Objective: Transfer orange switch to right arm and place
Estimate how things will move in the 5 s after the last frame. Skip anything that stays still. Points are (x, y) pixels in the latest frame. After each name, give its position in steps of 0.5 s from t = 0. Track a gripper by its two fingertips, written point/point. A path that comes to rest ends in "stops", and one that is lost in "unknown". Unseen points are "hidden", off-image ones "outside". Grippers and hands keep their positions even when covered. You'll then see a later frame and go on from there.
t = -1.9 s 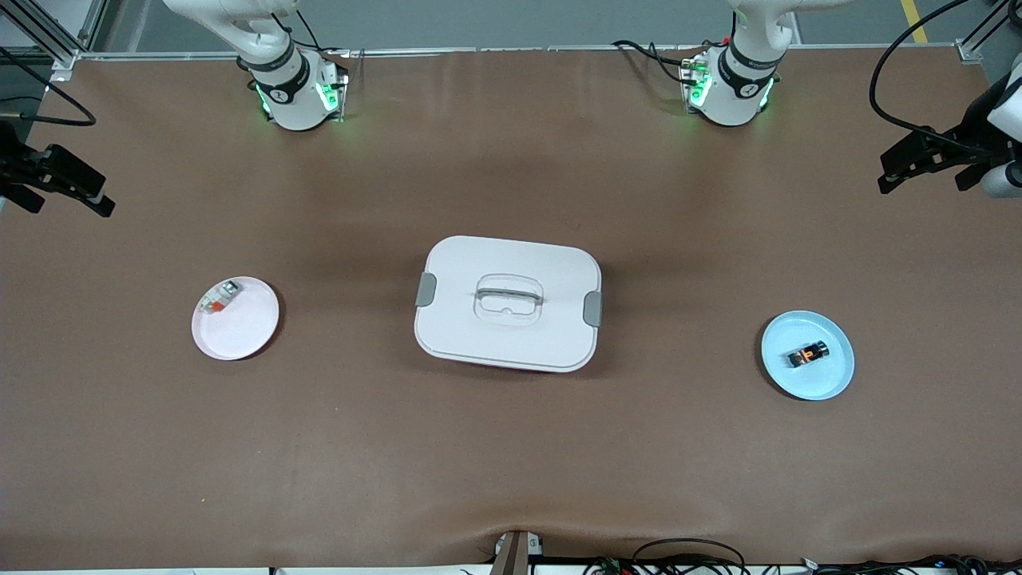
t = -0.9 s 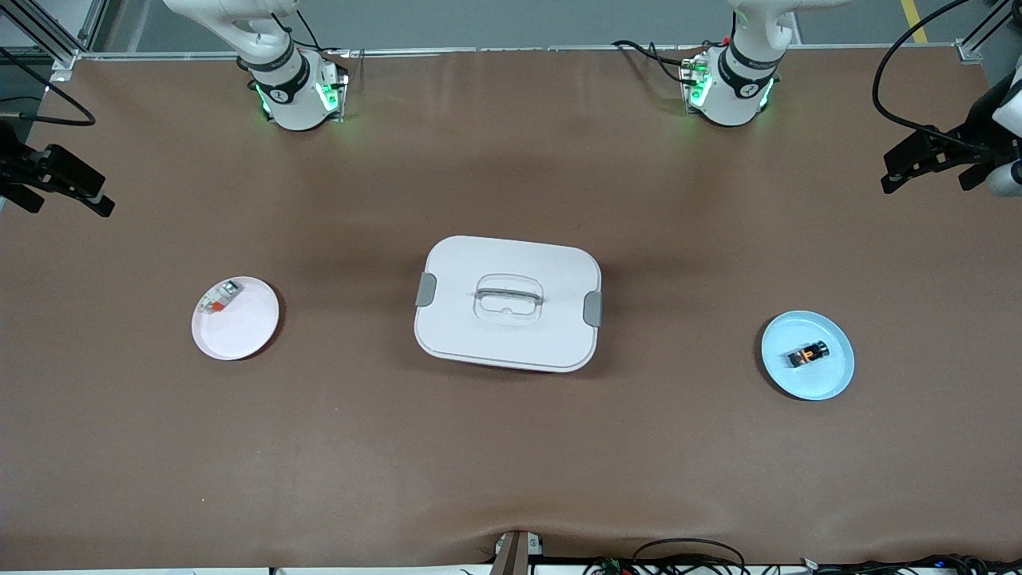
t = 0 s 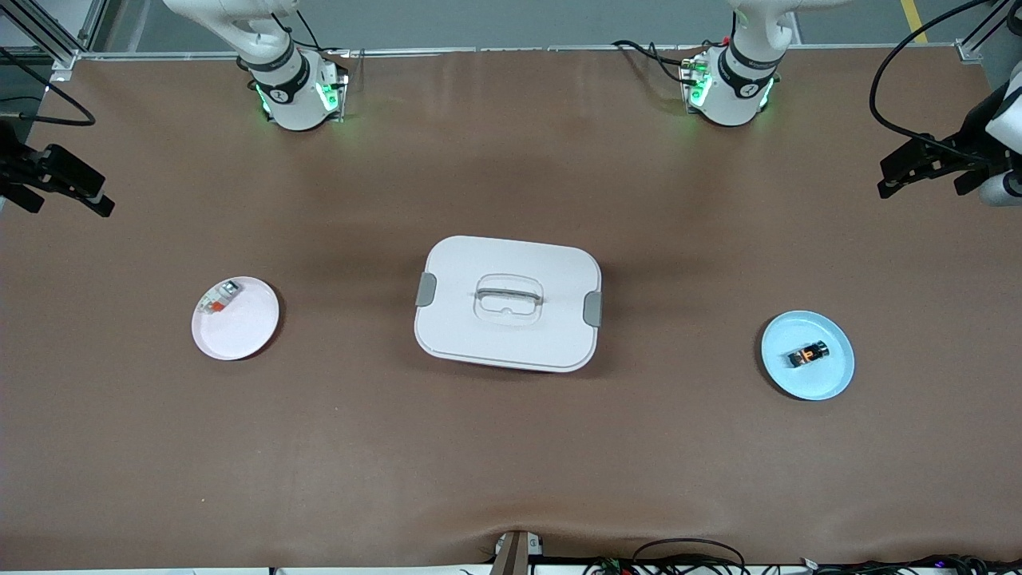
robot's left gripper: (883, 193)/(953, 190) (883, 193)/(953, 189) (883, 193)/(953, 189) (881, 193)/(951, 190) (877, 197)/(946, 195) (877, 198)/(946, 195) (873, 202)/(941, 200) (859, 232)/(924, 230) (834, 291)/(888, 286) (818, 333)/(865, 328) (799, 351)/(842, 344)
robot's right gripper: (43, 207)/(108, 211) (42, 207)/(108, 211) (41, 207)/(107, 210) (57, 190)/(121, 193) (74, 191)/(136, 195) (77, 196)/(139, 200) (76, 196)/(138, 200) (74, 196)/(136, 200) (70, 196)/(133, 199) (66, 217)/(131, 219) (53, 217)/(120, 219)

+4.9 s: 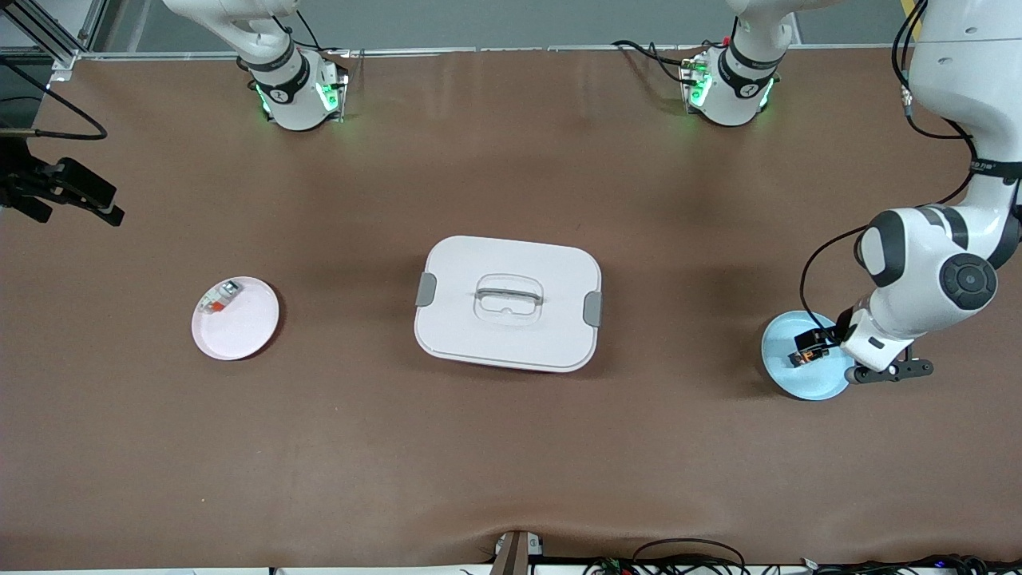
orange and black switch: (808, 355) (808, 355) (808, 355) (808, 355) (809, 354) (810, 352) (805, 333) (736, 306) (627, 255) (533, 217) (482, 222)
robot's left gripper: (802, 349)/(846, 343) (796, 355)/(839, 346) (791, 359)/(832, 350) (787, 361)/(827, 349) (788, 362)/(826, 350) (795, 362)/(825, 353) (796, 345)/(833, 336) (712, 318)/(745, 300) (600, 267)/(629, 242) (521, 231)/(544, 199) (468, 239)/(486, 204)
robot's right gripper: (51, 217)/(118, 220) (60, 217)/(127, 219) (52, 217)/(121, 218) (51, 217)/(120, 218) (47, 216)/(117, 218) (48, 216)/(118, 217) (73, 212)/(142, 210) (184, 202)/(245, 194) (298, 202)/(354, 195) (366, 206)/(413, 196) (418, 191)/(461, 183)

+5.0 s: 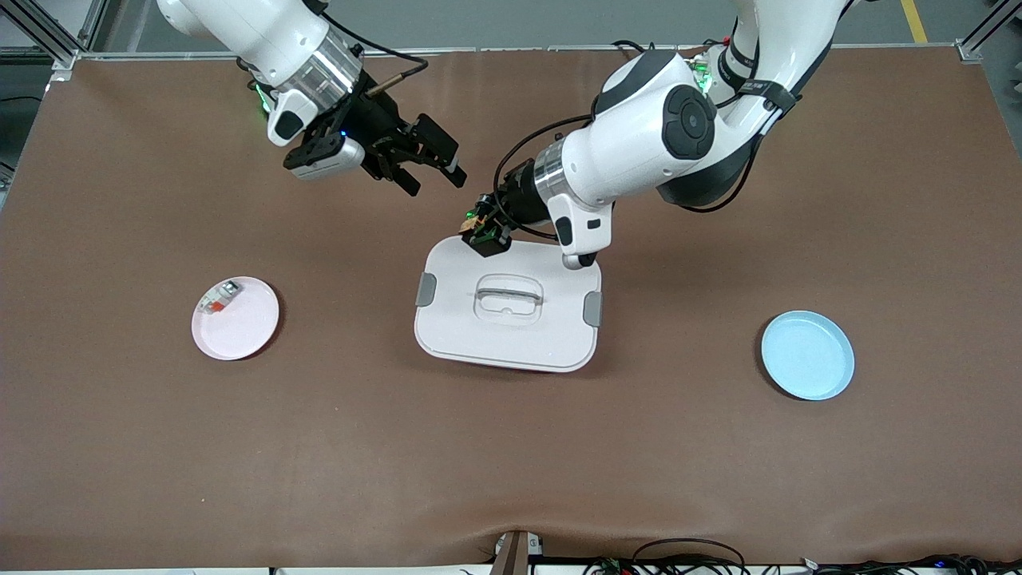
orange and black switch: (477, 222) (476, 225) (477, 227) (478, 230) (481, 230) (476, 229) (431, 230) (312, 257) (216, 285) (189, 308) (203, 311)
robot's left gripper: (467, 239)/(484, 204) (465, 239)/(482, 204) (466, 241)/(482, 205) (467, 244)/(483, 208) (470, 246)/(486, 211) (470, 251)/(488, 210) (510, 292)/(527, 242) (605, 353)/(621, 306) (688, 370)/(718, 330) (791, 344)/(838, 315) (883, 247)/(951, 232)
robot's right gripper: (419, 191)/(462, 184) (428, 216)/(470, 211) (448, 220)/(491, 215) (459, 224)/(496, 219) (479, 232)/(500, 230) (480, 232)/(500, 230) (434, 220)/(457, 216) (311, 251)/(334, 237) (173, 298)/(189, 276) (182, 317)/(194, 297) (196, 323)/(206, 304)

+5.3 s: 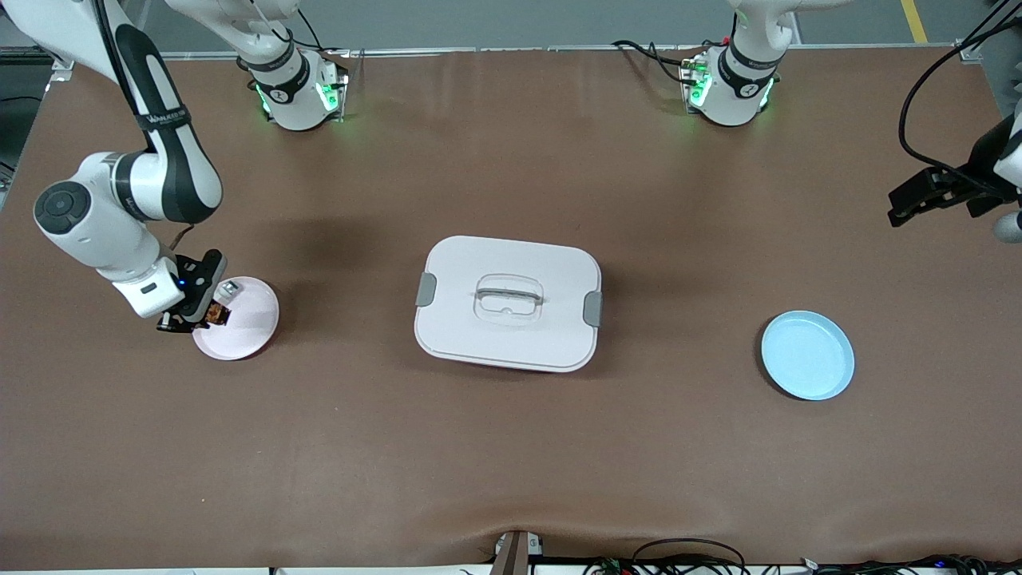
orange and black switch: (211, 313) (225, 315) (241, 317) stops
robot's left gripper: (894, 220)/(966, 211) (872, 200)/(940, 195) (871, 200)/(940, 195) (875, 210)/(944, 205) (876, 212)/(944, 206) (873, 218)/(941, 213) (871, 219)/(939, 214) (869, 219)/(937, 214) stops
robot's right gripper: (203, 326)/(212, 307) (218, 327)/(225, 309) (233, 329)/(239, 311) (239, 328)/(245, 311) (238, 330)/(245, 311) (231, 337)/(245, 299) (214, 314)/(250, 287) (202, 306)/(245, 300) (169, 317)/(217, 316) (147, 279)/(204, 280) (104, 276)/(165, 279)

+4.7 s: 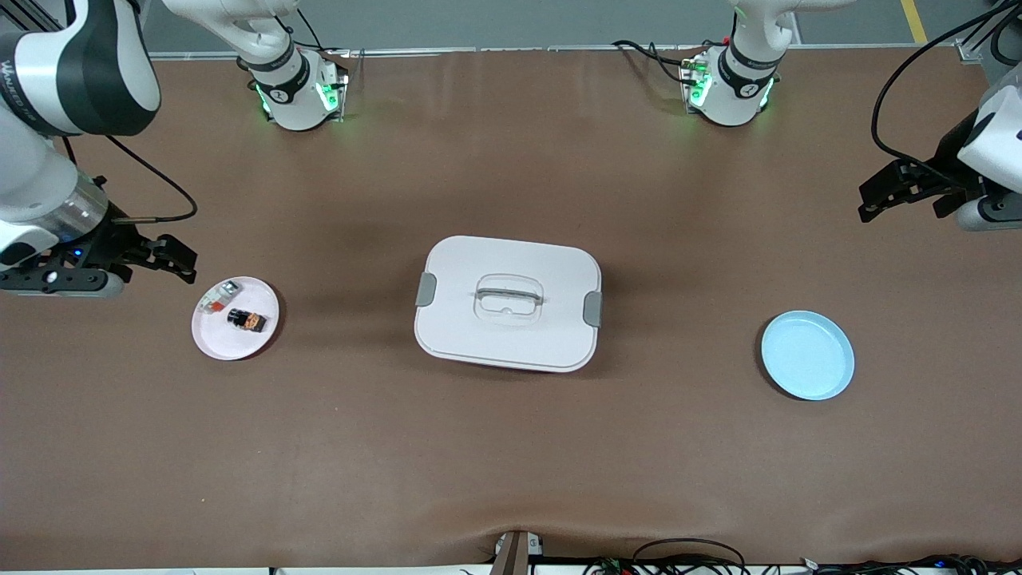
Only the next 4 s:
robot's left gripper: (864, 217)/(933, 212) (860, 215)/(929, 211) (859, 208)/(928, 204) (860, 204)/(929, 201) (866, 200)/(937, 196) stops
robot's right gripper: (132, 277)/(191, 278) (77, 274)/(142, 277) (45, 254)/(110, 260) (49, 252)/(114, 256) (55, 252)/(119, 256) (60, 253)/(125, 256) (63, 252)/(127, 255) (69, 252)/(134, 254) (72, 253)/(136, 254)

